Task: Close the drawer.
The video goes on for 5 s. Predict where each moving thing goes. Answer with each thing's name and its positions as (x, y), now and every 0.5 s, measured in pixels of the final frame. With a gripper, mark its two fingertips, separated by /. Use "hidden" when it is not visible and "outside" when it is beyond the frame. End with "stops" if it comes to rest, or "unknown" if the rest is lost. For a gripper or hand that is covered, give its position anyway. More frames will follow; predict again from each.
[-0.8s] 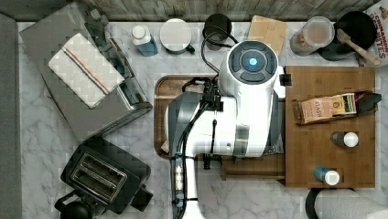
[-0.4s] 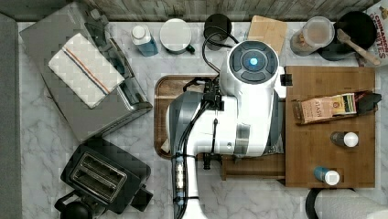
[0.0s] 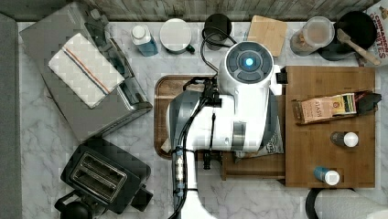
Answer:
wooden drawer with black handle: (259, 125) (259, 125) (259, 125) (259, 125) (259, 125) (259, 125) (260, 125) (262, 125) (268, 125) (280, 125) (303, 125)
bag of potato chips: (256, 140) (256, 140) (256, 140) (256, 140) (256, 140) (256, 140) (257, 140) (259, 140) (264, 140) (275, 140) hidden
gripper: (233, 99)/(229, 95) (224, 98)/(220, 94) (202, 107)/(198, 105) (187, 108)/(182, 107) (193, 109)/(188, 108) (194, 113)/(189, 112) (196, 123)/(191, 123) (202, 130)/(198, 129) (207, 126)/(203, 126) (217, 122)/(213, 123) (247, 122)/(242, 122)

